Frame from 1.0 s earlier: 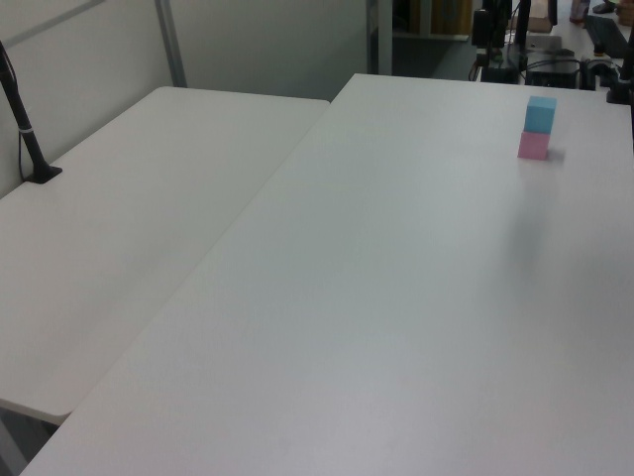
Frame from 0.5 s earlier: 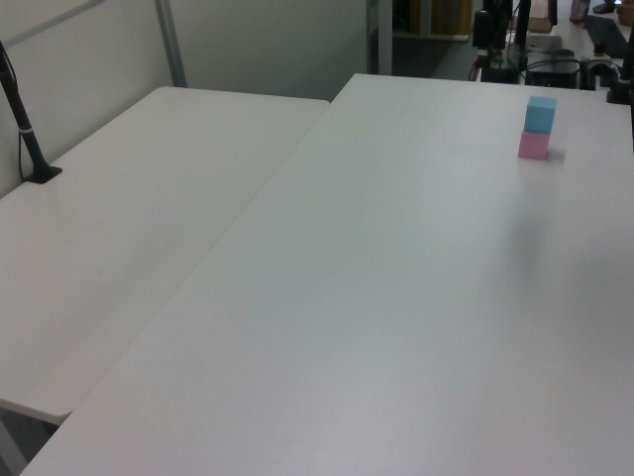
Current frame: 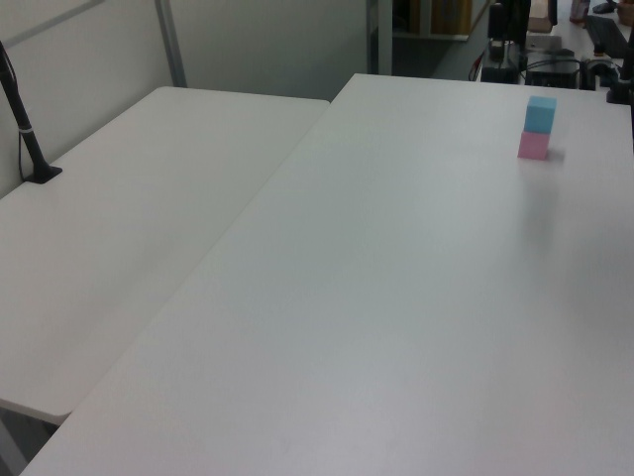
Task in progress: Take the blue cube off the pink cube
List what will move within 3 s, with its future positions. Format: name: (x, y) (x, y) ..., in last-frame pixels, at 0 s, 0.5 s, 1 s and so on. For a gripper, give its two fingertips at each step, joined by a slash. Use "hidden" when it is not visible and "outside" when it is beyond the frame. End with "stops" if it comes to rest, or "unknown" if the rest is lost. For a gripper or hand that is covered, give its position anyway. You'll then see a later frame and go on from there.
blue cube: (540, 115) (540, 115) (540, 115) (540, 116) (536, 108) (491, 88) (442, 130)
gripper: (511, 40)/(499, 57) (529, 61)/(518, 78) (537, 84)/(530, 104) (539, 99)/(535, 120) (535, 107)/(532, 120) (489, 87)/(482, 98) (440, 127)/(433, 140)

